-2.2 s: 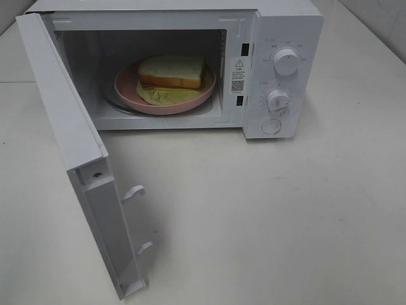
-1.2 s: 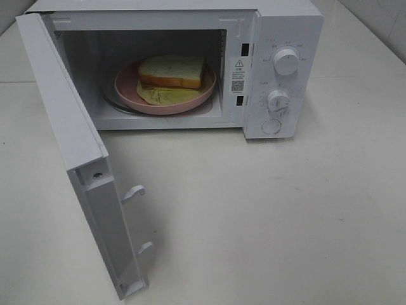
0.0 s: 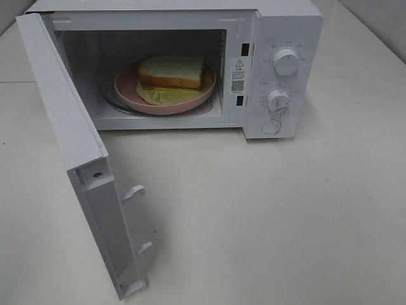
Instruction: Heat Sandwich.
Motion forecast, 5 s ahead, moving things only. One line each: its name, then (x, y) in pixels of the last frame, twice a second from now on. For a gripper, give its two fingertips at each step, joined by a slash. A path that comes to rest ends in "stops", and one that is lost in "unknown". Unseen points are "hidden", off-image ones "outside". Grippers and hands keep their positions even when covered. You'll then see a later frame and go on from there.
white microwave door: (81, 152) (81, 152) (81, 152) (81, 152) (81, 152) (81, 152) (81, 152) (96, 144) (122, 121) (139, 101) (143, 89)
left gripper: outside outside outside outside outside outside (1, 110)/(3, 118) (50, 111)/(54, 118) (97, 101)/(101, 108) (140, 82)/(145, 88) (175, 68)/(181, 71)

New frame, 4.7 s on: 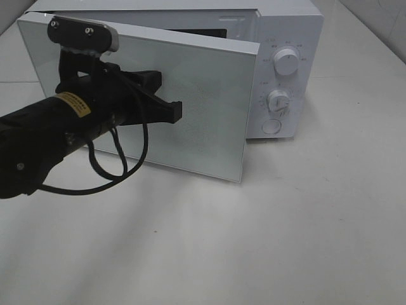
white microwave door: (143, 95) (143, 85) (143, 80) stops
left gripper: (155, 74)/(160, 78) (188, 64)/(195, 67) (202, 56)/(209, 58) (210, 56)/(216, 58) (217, 55)/(223, 58) (217, 55)/(223, 58) (206, 64)/(212, 67) (213, 117)/(220, 117) (220, 171)/(228, 167) (170, 184)/(179, 178) (54, 155)/(61, 145)

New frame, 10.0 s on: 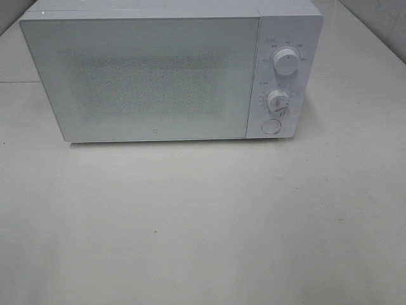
right gripper: outside outside (400, 91)/(402, 79) (366, 91)/(368, 82) (381, 90)/(384, 80) (341, 106)/(346, 98) (313, 115)/(319, 108) (288, 124)/(297, 122) (283, 120)/(295, 119) (278, 115)/(294, 116) (270, 107)/(292, 109)

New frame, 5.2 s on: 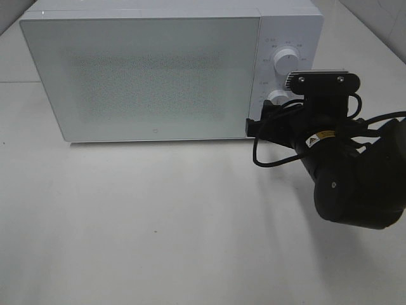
right gripper: (266, 104)/(292, 105) (260, 98)/(292, 99) (260, 95)/(293, 96) (260, 98)/(291, 99) (263, 98)/(290, 100) (267, 98)/(288, 100) (267, 98)/(288, 101) (268, 97)/(287, 103) (271, 93)/(285, 108) (276, 91)/(280, 111) (281, 91)/(276, 111)

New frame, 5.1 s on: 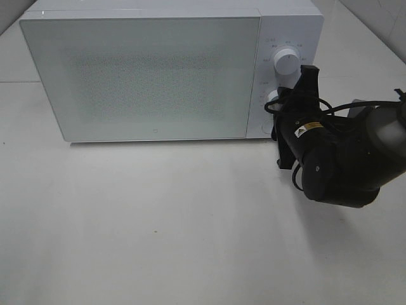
right gripper: (282, 91)/(275, 111) (282, 91)/(275, 111) (282, 91)/(275, 111) (284, 84)/(273, 121) (284, 79)/(272, 128) (289, 84)/(280, 132) (291, 94)/(289, 141) (285, 112)/(280, 150) (282, 135)/(267, 157) (294, 175)/(285, 191) (318, 188)/(312, 200)

